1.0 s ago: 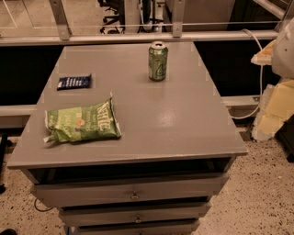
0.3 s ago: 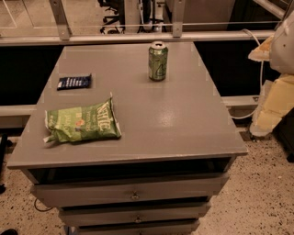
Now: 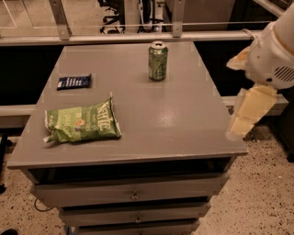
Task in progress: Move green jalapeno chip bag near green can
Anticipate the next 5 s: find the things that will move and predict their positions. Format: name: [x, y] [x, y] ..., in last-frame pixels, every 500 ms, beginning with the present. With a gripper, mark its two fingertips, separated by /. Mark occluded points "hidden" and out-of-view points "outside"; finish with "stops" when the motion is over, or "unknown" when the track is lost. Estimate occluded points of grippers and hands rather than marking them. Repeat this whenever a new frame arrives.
green jalapeno chip bag: [83, 122] [83, 122] [83, 122] [83, 122] [83, 122] [83, 122] [79, 123] [78, 123] [83, 116] [112, 102] [130, 97]
robot gripper: [231, 137]/[227, 65] [184, 147]/[186, 81] [142, 148]/[151, 87] [135, 148]/[145, 88] [115, 150]/[129, 92] [98, 150]/[115, 95] [94, 140]/[107, 103] [95, 129]/[103, 110] [101, 119]/[104, 110] [128, 105]/[133, 96] [147, 101]/[152, 90]

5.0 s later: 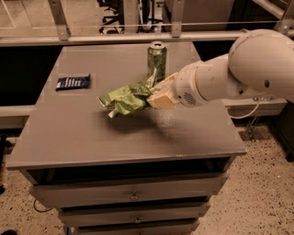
green jalapeno chip bag: [130, 97] [140, 94] [165, 81] [192, 70] [204, 64] [200, 65] [195, 66] [189, 68] [181, 72] [177, 73] [174, 73]
green soda can: [158, 61] [158, 61] [158, 61] [158, 61] [158, 61] [158, 61] [158, 61] [155, 62] [149, 62] [145, 62] [142, 62]
robot gripper: [147, 101]/[152, 90] [156, 97]/[161, 86] [180, 84]/[184, 73] [206, 72]/[210, 61] [216, 67]/[221, 56] [211, 68]/[216, 59] [205, 70]/[211, 61] [199, 72]/[205, 63] [189, 76]/[196, 67] [185, 78]/[192, 69] [182, 79]/[189, 70]

